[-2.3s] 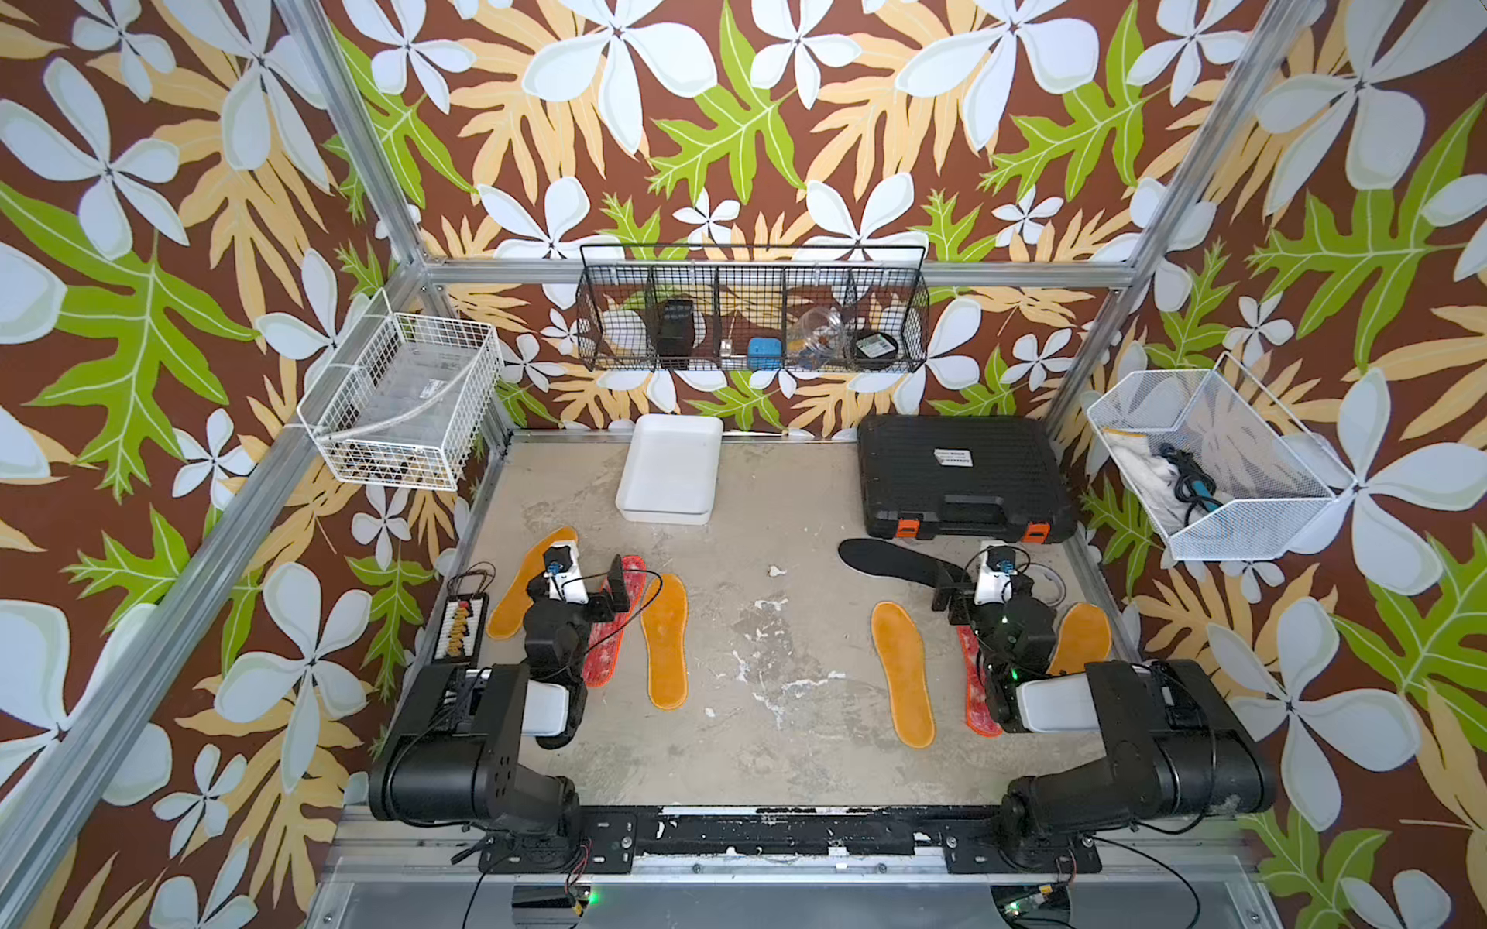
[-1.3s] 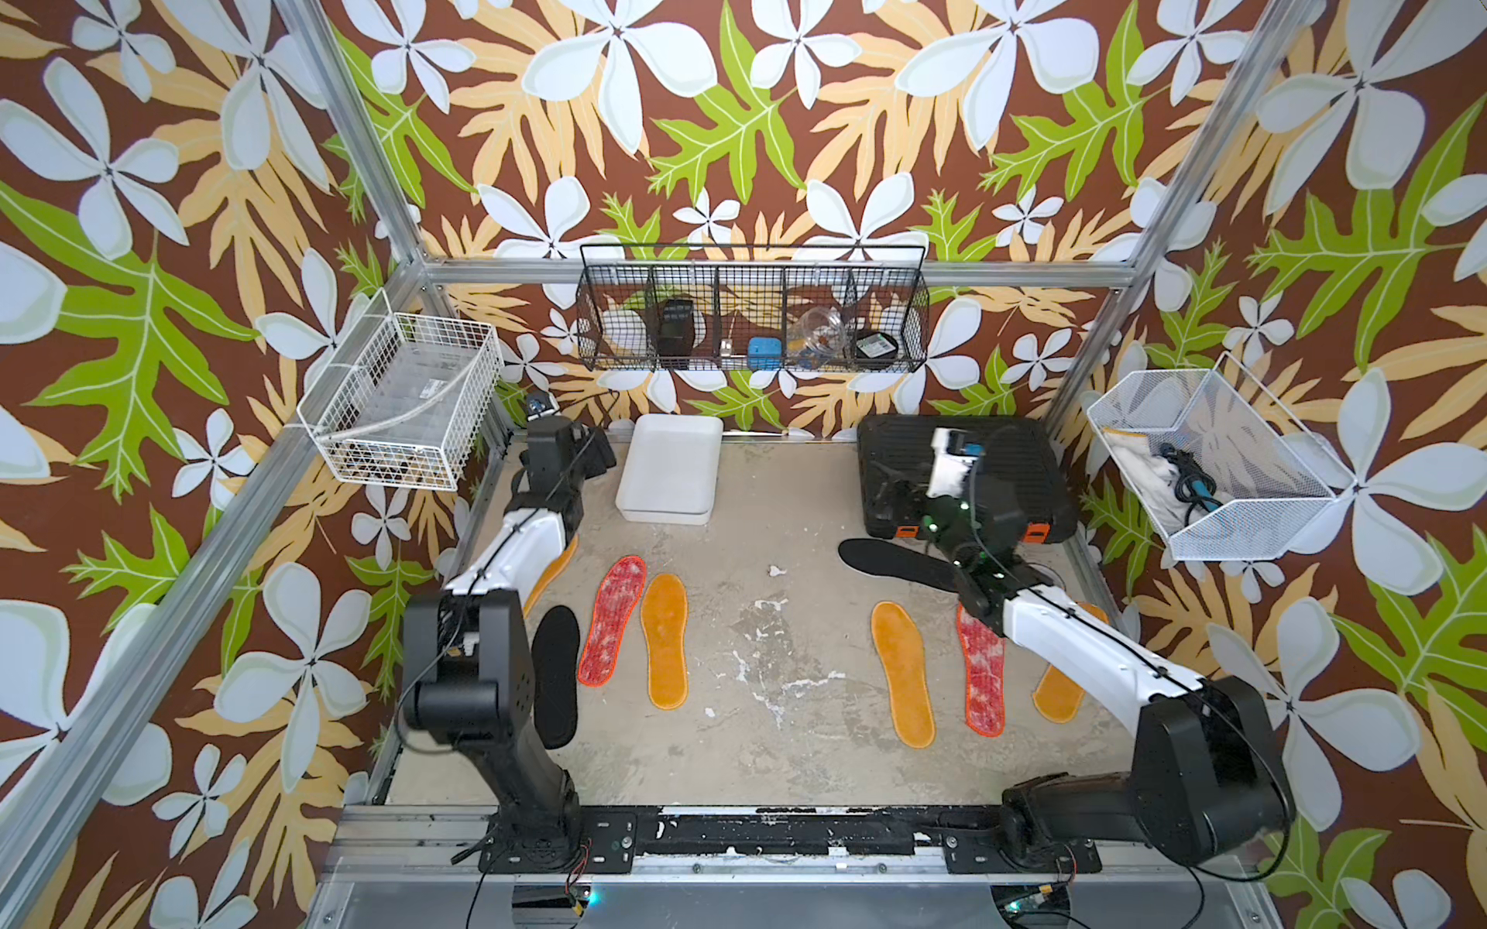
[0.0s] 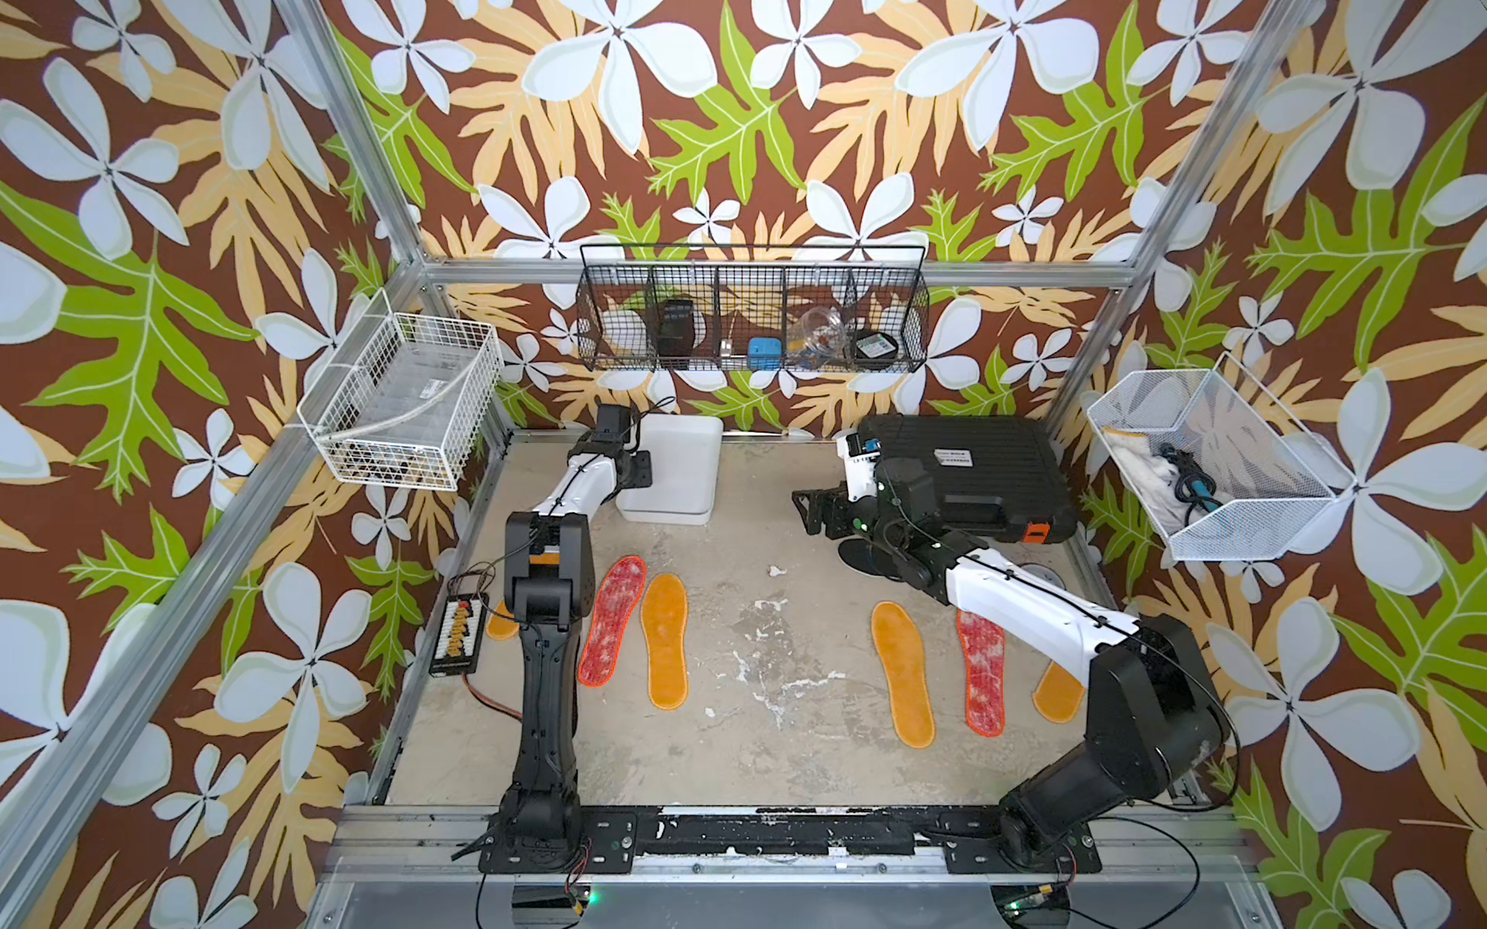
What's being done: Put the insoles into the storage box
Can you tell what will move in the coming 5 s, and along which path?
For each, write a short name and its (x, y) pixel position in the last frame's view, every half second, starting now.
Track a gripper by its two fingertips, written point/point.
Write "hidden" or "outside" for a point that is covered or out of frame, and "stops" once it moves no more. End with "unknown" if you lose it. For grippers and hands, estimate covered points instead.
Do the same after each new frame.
white storage box: (672, 467) (673, 467) (674, 467) (707, 490) (765, 578) (778, 626) (775, 638) stops
robot's left gripper: (626, 473)/(647, 472) (620, 485)/(642, 484) (625, 480)/(645, 479) (649, 493)/(651, 492) (709, 606)/(711, 606) (725, 650)/(728, 650) (708, 651)/(731, 650) (673, 595)/(711, 591) (631, 633)/(682, 625) (643, 640)/(688, 635) (651, 635)/(679, 631)
robot's right gripper: (793, 495)/(838, 485) (802, 507)/(849, 497) (813, 506)/(862, 495) (822, 507)/(873, 498) (866, 558)/(922, 552) (880, 588)/(936, 587) (875, 595)/(930, 593) (851, 604)/(903, 593) (806, 639)/(853, 608) (780, 655)/(825, 615) (801, 632)/(853, 597)

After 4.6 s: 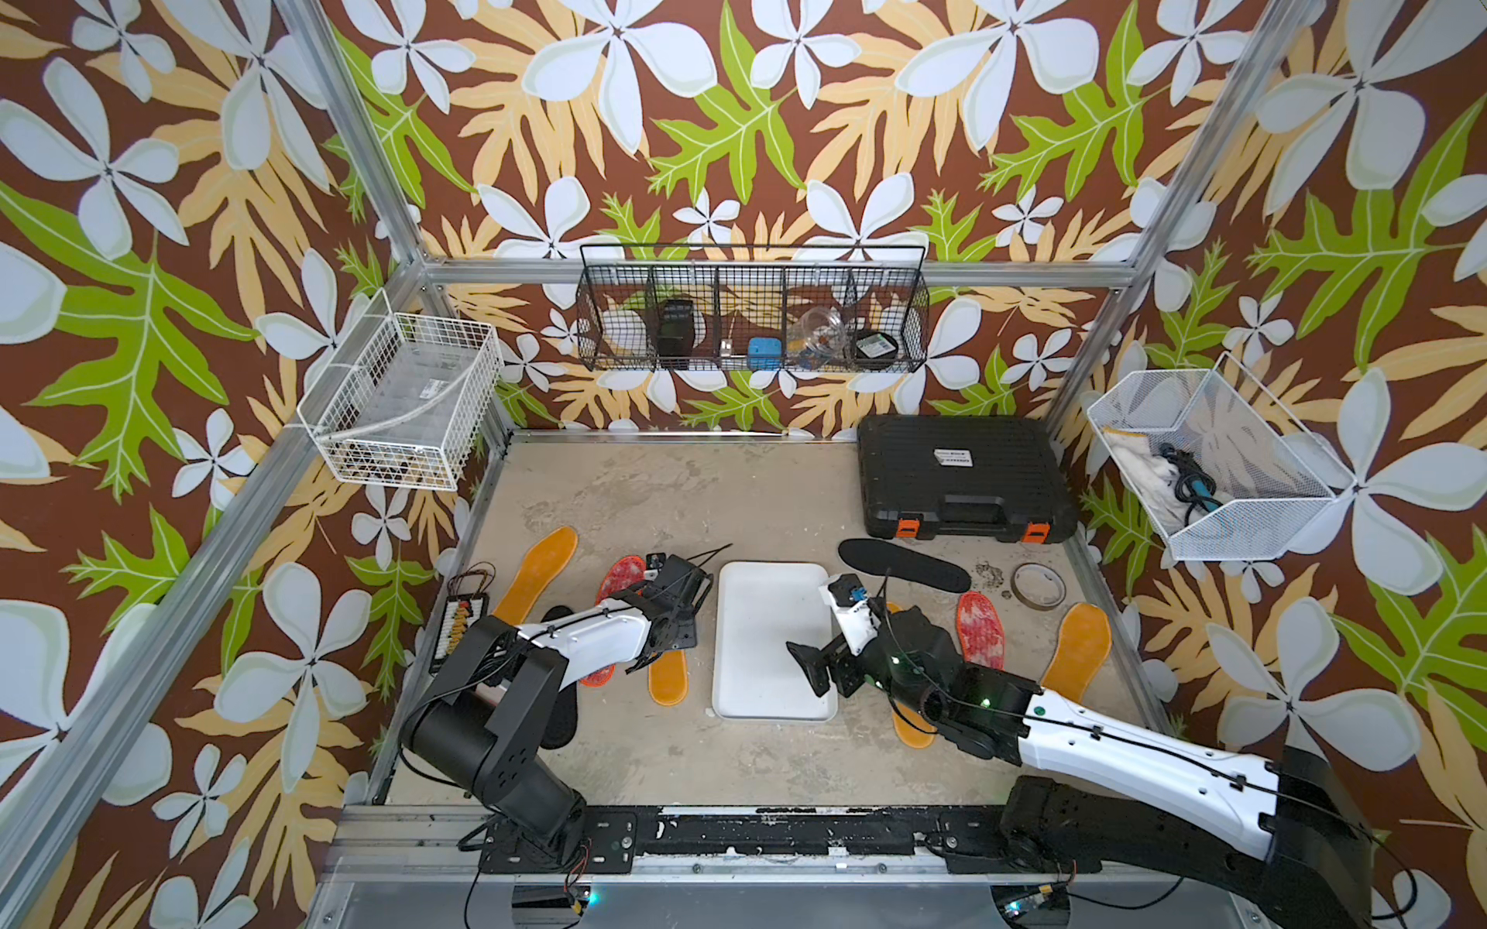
orange insole: (667, 636) (669, 636) (692, 617) (741, 631) (746, 644) stops
robot's left gripper: (649, 634)/(684, 630) (651, 628)/(679, 624) (682, 592)/(712, 590) (735, 620)/(764, 622) (733, 633)/(763, 636) (726, 634)/(765, 638) (729, 607)/(780, 609) (710, 615)/(762, 631) (729, 637)/(776, 661) (703, 638)/(754, 650) (700, 635)/(752, 643)
robot's right gripper: (788, 644)/(836, 606) (801, 632)/(853, 597) (812, 617)/(869, 588) (832, 604)/(894, 584) (837, 607)/(899, 588) (839, 608)/(901, 588) (852, 592)/(915, 578) (878, 631)/(935, 630) (881, 659)/(927, 658) (884, 655)/(918, 655) (882, 638)/(916, 638)

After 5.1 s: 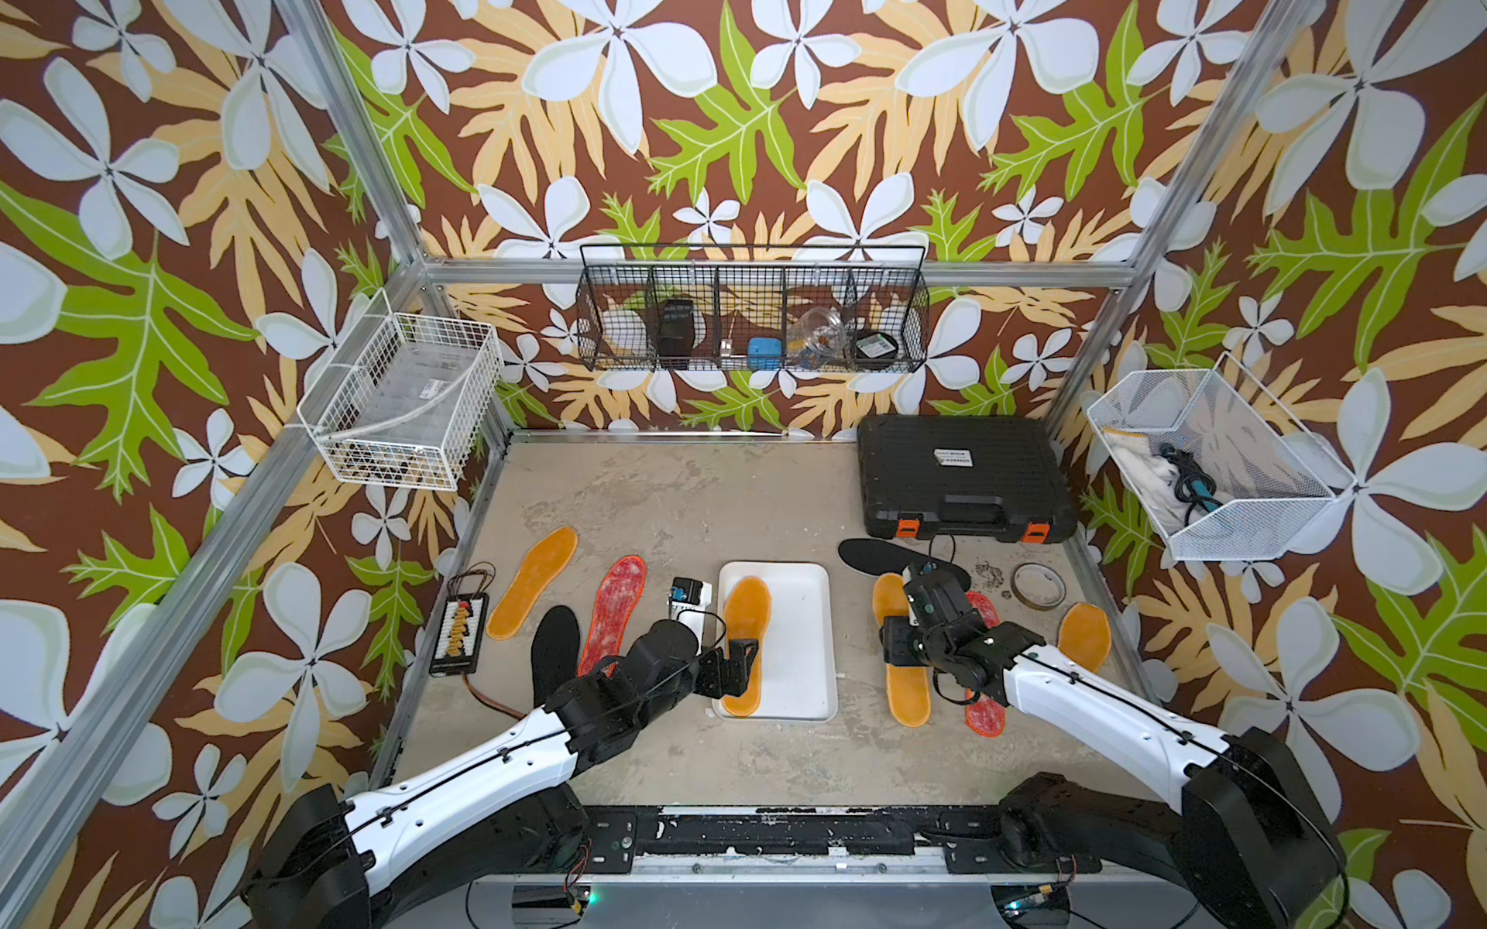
orange insole: (901, 648) (854, 629) (797, 633) (798, 646) stops
robot's left gripper: (703, 634)/(755, 644) (684, 635)/(737, 641) (680, 634)/(734, 639) (677, 637)/(730, 640) (660, 627)/(716, 625) (572, 650)/(628, 619) (528, 658)/(581, 625) (543, 659)/(591, 636) (572, 659)/(608, 641) (600, 620)/(654, 617) (589, 613)/(645, 614)
robot's right gripper: (881, 634)/(915, 635) (817, 608)/(850, 605) (772, 616)/(808, 620) (784, 628)/(823, 629) (777, 623)/(825, 624) (815, 584)/(870, 581) (849, 585)/(903, 584) (865, 579)/(921, 581) (865, 579)/(921, 582) (844, 594)/(897, 588) (817, 612)/(859, 590)

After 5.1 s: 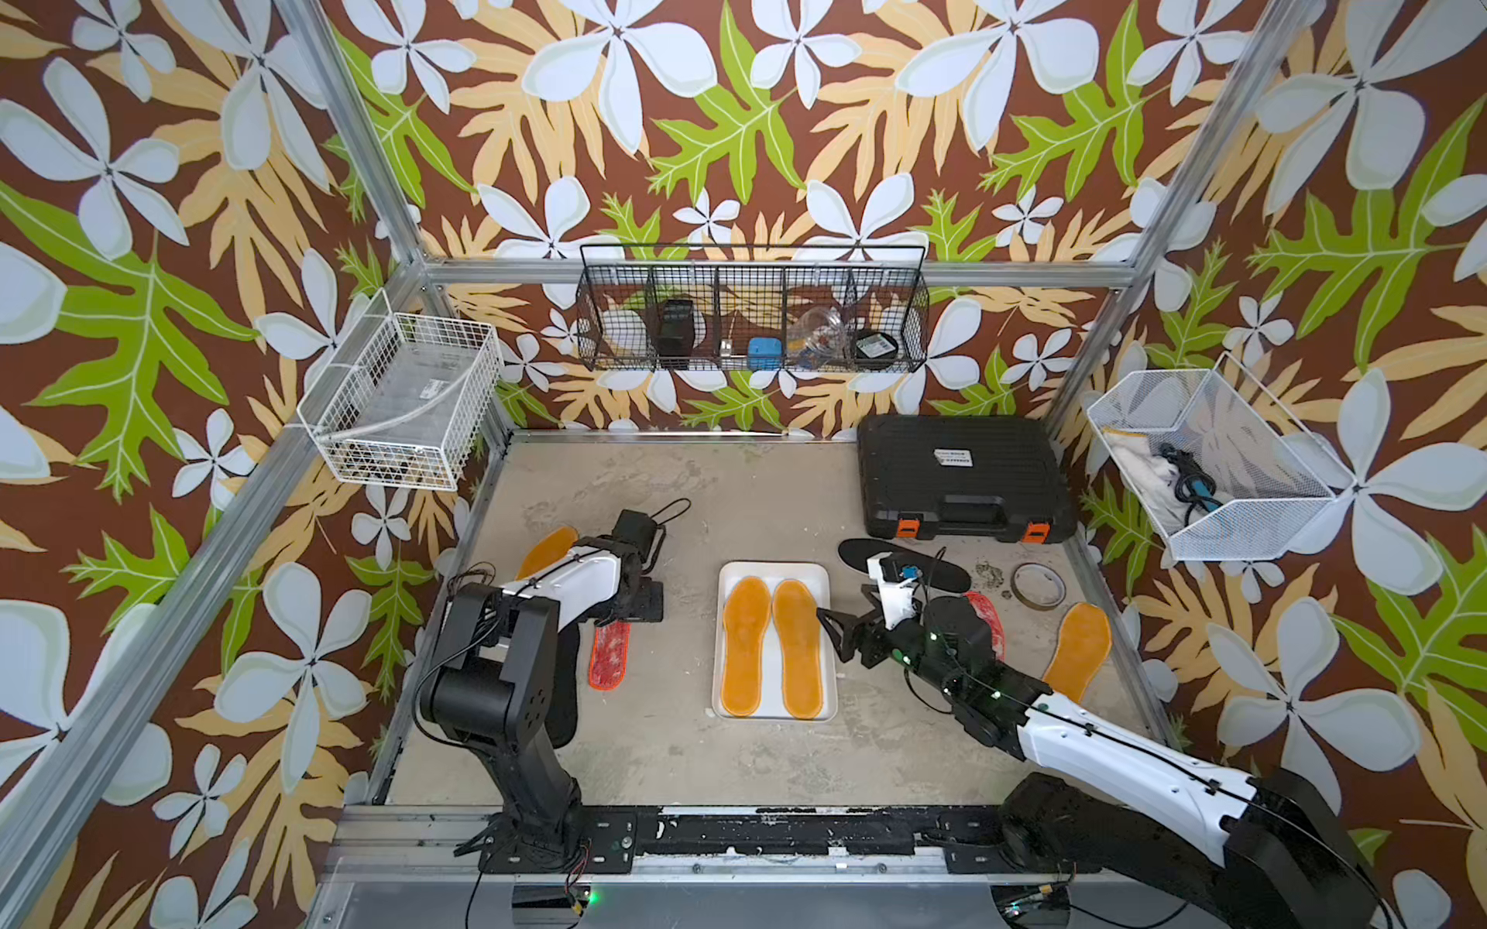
red patterned insole: (616, 622) (624, 618) (627, 616) (648, 599) (691, 606) (741, 627) (746, 641) stops
robot's left gripper: (591, 613)/(647, 613) (608, 614)/(646, 611) (608, 605)/(642, 603) (629, 586)/(664, 584) (682, 563)/(720, 561) (738, 602)/(775, 600) (735, 624)/(771, 623) (726, 630)/(767, 629) (725, 617)/(774, 614) (698, 594)/(757, 603) (706, 589)/(761, 617)
robot's right gripper: (818, 612)/(860, 590) (830, 605)/(875, 585) (830, 604)/(875, 585) (831, 604)/(877, 585) (828, 608)/(873, 586) (837, 605)/(883, 584) (838, 604)/(884, 583) (839, 605)/(885, 584) (840, 605)/(886, 583) (896, 543)/(955, 551) (949, 628)/(1008, 651)

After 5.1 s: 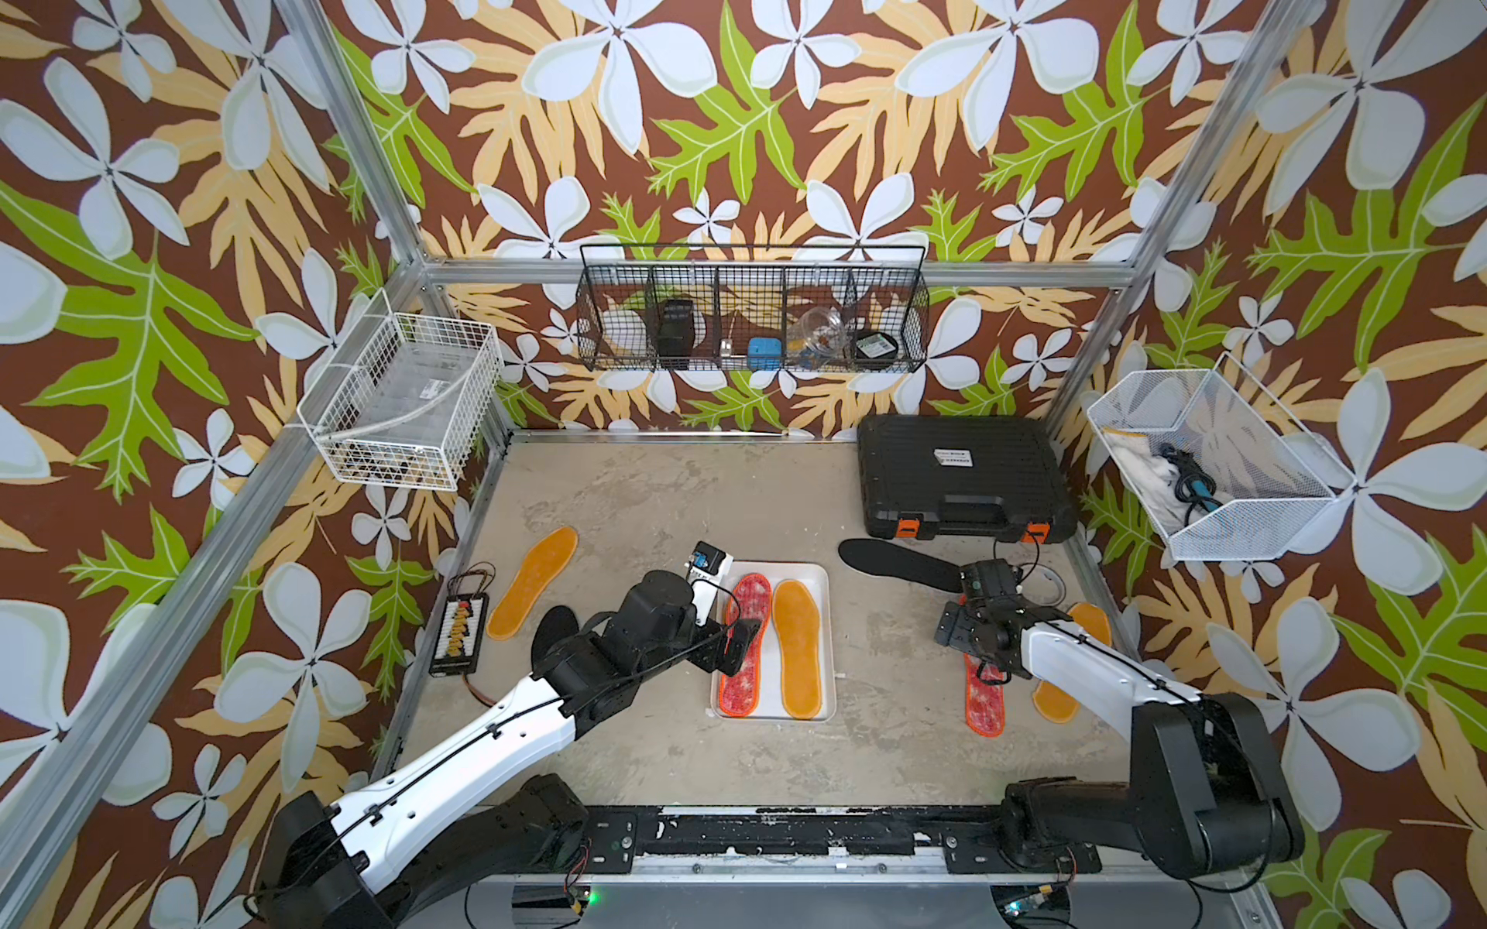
red patterned insole: (981, 662) (978, 662) (950, 678) (936, 683) (932, 678) (923, 674) (920, 659) (879, 645) (827, 632) (799, 636) (800, 644)
black insole: (901, 562) (901, 562) (882, 562) (878, 562) (878, 562) (871, 556) stops
robot's right gripper: (952, 630)/(1012, 653) (952, 629)/(997, 650) (912, 647)/(959, 669) (906, 664)/(958, 679) (911, 665)/(946, 674) (901, 665)/(928, 671) (902, 641)/(929, 646) (887, 626)/(914, 629) (809, 615)/(837, 618) (775, 624)/(803, 628) (786, 632)/(817, 636)

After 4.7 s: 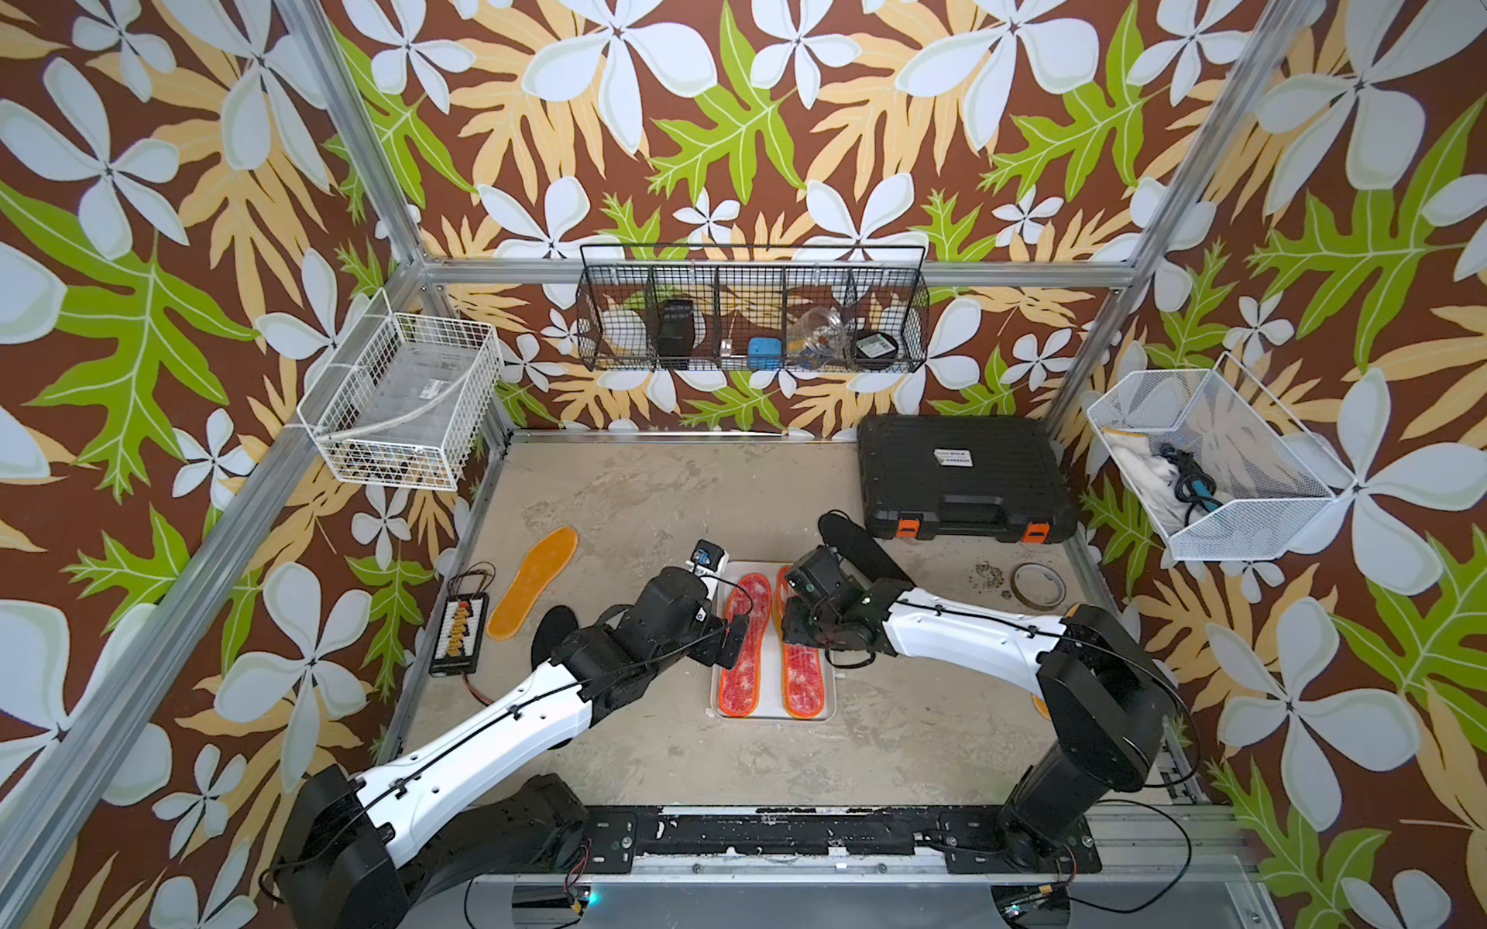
black insole: (555, 676) (555, 676) (555, 676) (555, 676) (555, 676) (555, 676) (565, 670) (589, 653) (609, 636) stops
robot's left gripper: (690, 595)/(746, 620) (689, 594)/(746, 620) (685, 594)/(742, 618) (646, 590)/(706, 595) (541, 647)/(593, 613) (531, 672)/(584, 640) (548, 657)/(579, 641) (600, 629)/(628, 619) (655, 546)/(685, 537) (567, 604)/(625, 601) (580, 639)/(637, 637)
robot's right gripper: (783, 624)/(812, 629) (784, 634)/(816, 638) (773, 619)/(817, 624) (822, 572)/(872, 569) (851, 590)/(900, 585) (871, 577)/(920, 577) (883, 569)/(931, 572) stops

